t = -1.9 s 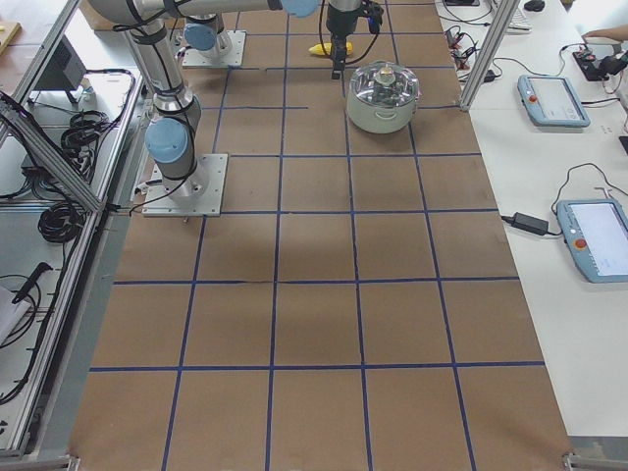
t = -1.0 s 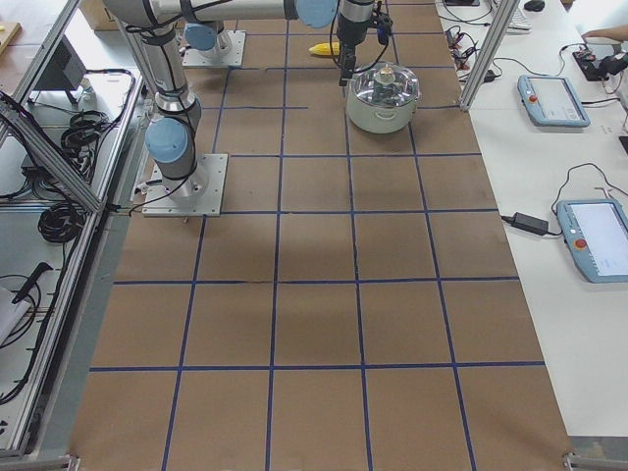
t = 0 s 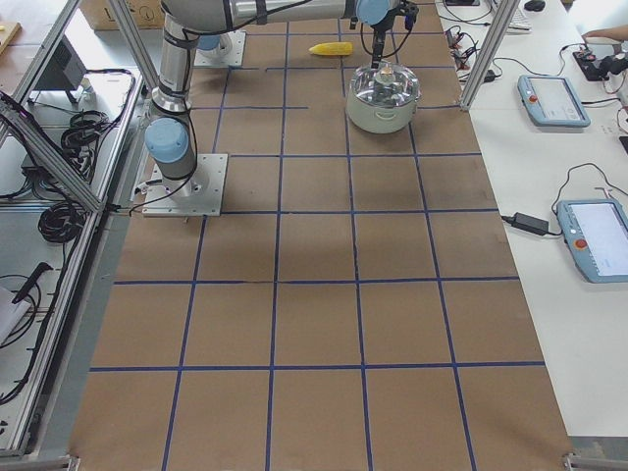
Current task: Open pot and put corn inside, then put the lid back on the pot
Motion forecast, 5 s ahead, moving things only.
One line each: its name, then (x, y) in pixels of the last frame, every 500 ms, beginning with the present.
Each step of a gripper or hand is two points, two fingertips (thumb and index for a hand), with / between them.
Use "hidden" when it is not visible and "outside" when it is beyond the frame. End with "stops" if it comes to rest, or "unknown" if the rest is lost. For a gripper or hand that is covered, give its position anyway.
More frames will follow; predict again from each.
glass pot lid: (385, 82) (385, 82) (385, 82) (385, 80) (387, 73) (390, 71) (396, 83) (400, 110) (384, 144) (376, 153) (368, 161)
yellow corn cob: (332, 49) (332, 49) (332, 49) (332, 49) (334, 48) (336, 47) hidden hidden (359, 1) hidden hidden
human hand: (587, 38)/(582, 35) (587, 38)/(582, 35) (587, 38)/(582, 35) (588, 36)/(583, 33) (591, 27)/(586, 22) (593, 21)/(588, 15) outside outside (619, 23)/(615, 15) (602, 31)/(597, 25) (586, 38)/(581, 34)
robot's left gripper: (354, 15)/(354, 27) (347, 26)/(347, 38) (341, 32)/(341, 44) (337, 40)/(338, 52) (338, 43)/(339, 54) (346, 40)/(346, 44) (358, 2)/(358, 5) outside (368, 5)/(368, 8) (376, 37)/(377, 41) (391, 55)/(392, 59)
robot's right gripper: (374, 50)/(373, 68) (385, 57)/(384, 73) (388, 65)/(386, 80) (386, 69)/(385, 81) (386, 67)/(385, 76) (389, 55)/(388, 63) (398, 73)/(400, 83) (399, 108)/(403, 120) (383, 131)/(386, 143) (370, 144)/(373, 156) (368, 147)/(371, 160)

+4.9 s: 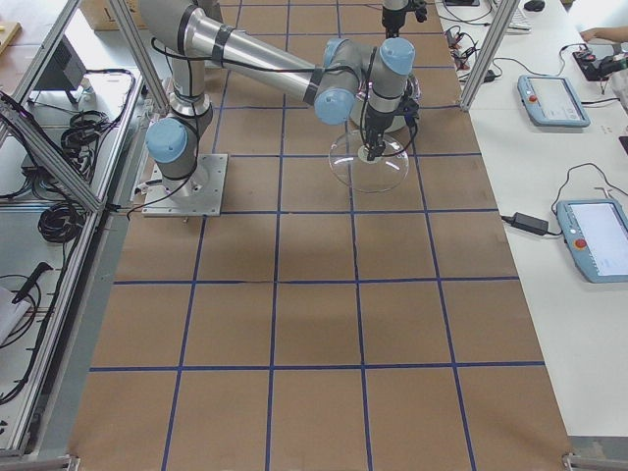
glass pot lid: (368, 161) (369, 160) (369, 158) (370, 155) (371, 152) (375, 125) (380, 95) (384, 78) stops
robot's left gripper: (389, 53)/(390, 56) (396, 68)/(397, 71) (393, 72)/(394, 76) (394, 69)/(397, 79) (391, 55)/(393, 71) (380, 8)/(380, 23) outside/(356, 8) outside/(346, 8) outside outside outside
robot's right gripper: (368, 147)/(371, 160) (368, 147)/(371, 159) (368, 146)/(371, 159) (369, 144)/(372, 157) (370, 138)/(372, 150) (374, 105)/(376, 116) (379, 72)/(380, 82) (382, 65)/(383, 74) stops

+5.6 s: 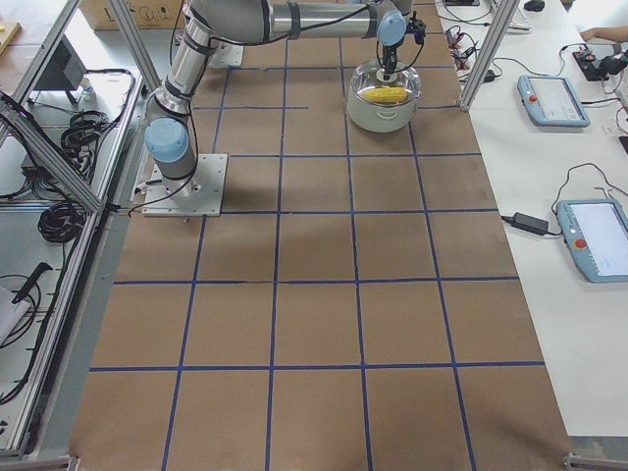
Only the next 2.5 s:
robot's right gripper: (385, 69)/(386, 78) (385, 68)/(387, 80) (393, 63)/(395, 80) (391, 70)/(395, 88) (358, 71)/(362, 91) (339, 64)/(343, 84)

